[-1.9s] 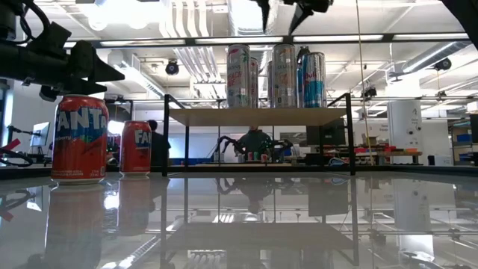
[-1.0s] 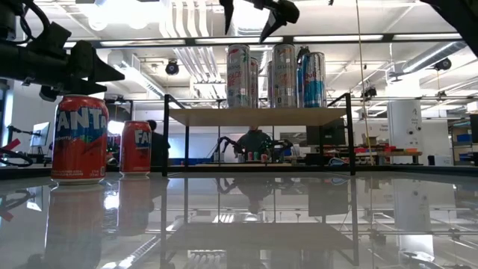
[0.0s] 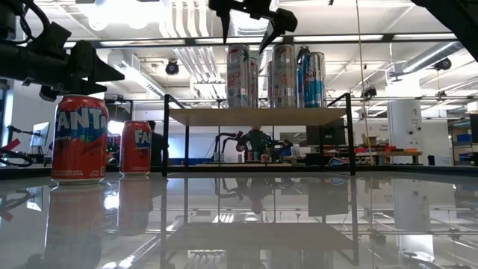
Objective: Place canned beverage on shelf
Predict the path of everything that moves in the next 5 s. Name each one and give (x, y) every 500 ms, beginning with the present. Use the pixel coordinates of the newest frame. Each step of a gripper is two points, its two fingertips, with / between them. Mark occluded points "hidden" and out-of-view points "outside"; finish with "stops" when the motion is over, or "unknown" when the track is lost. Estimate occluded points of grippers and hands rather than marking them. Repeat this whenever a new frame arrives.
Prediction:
silver Celsius peach can: (238, 77) (238, 77) (238, 77) (238, 77) (240, 77) (245, 75) (250, 73) stops
robot's right gripper: (228, 45)/(260, 54) (228, 51)/(260, 60) (226, 62)/(258, 70) (226, 64)/(258, 71) (230, 66)/(252, 71) (234, 64)/(255, 69) (241, 61)/(262, 64) (241, 62)/(262, 65) (240, 66)/(261, 69) stops

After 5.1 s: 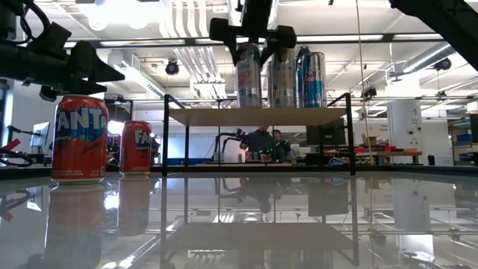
robot's right gripper: (239, 65)/(261, 69) (235, 63)/(267, 68) (247, 26)/(280, 37) (267, 18)/(300, 31) (290, 11)/(324, 25) (309, 20)/(341, 41) (313, 21)/(344, 41) (308, 40)/(342, 53) (302, 37)/(336, 50) (306, 50)/(337, 56) (300, 59)/(330, 64)

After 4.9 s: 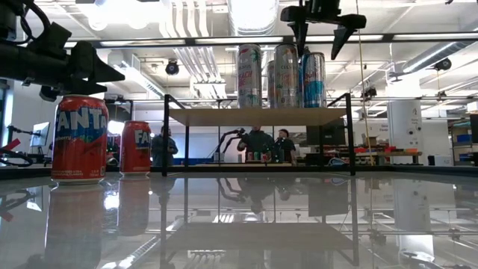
robot's right gripper: (301, 59)/(331, 64) (298, 63)/(329, 67) (298, 68)/(329, 71) (304, 69)/(325, 70) (307, 69)/(327, 70) (307, 66)/(324, 68) (304, 62)/(319, 65) (305, 64)/(318, 68) (304, 65)/(316, 69) (304, 64)/(317, 70) (302, 66)/(326, 71)

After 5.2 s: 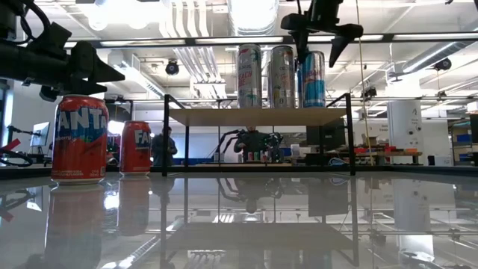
robot's right gripper: (301, 66)/(329, 71) (297, 65)/(329, 71) (299, 77)/(332, 79) (304, 77)/(326, 78) (304, 76)/(325, 78) (304, 74)/(324, 76) (304, 74)/(323, 76) stops

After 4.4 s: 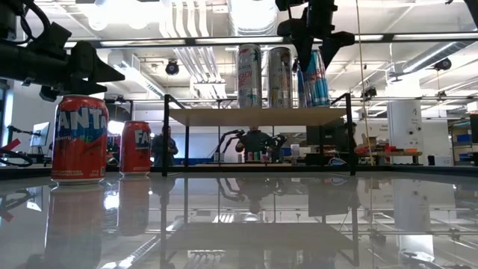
robot's right gripper: (304, 75)/(320, 78) (303, 75)/(321, 78) (303, 76)/(321, 79) (305, 68)/(324, 72) (304, 62)/(323, 66) (297, 55)/(323, 62) (294, 41)/(320, 49) (269, 38)/(295, 48) (265, 49)/(293, 58) (265, 56)/(292, 63) (266, 58)/(292, 65)

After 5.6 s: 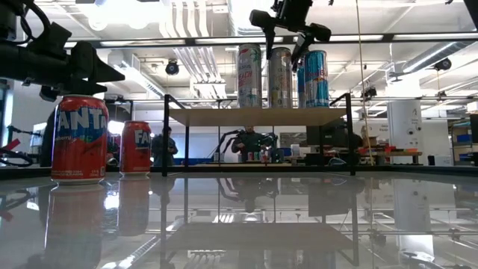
robot's right gripper: (269, 60)/(290, 65) (271, 60)/(291, 65) (272, 58)/(292, 63) (272, 53)/(296, 60) (272, 40)/(300, 47) (263, 13)/(291, 25) (245, 7)/(271, 23) (242, 14)/(269, 32) (240, 23)/(266, 38) (237, 37)/(263, 49) (237, 43)/(262, 53)

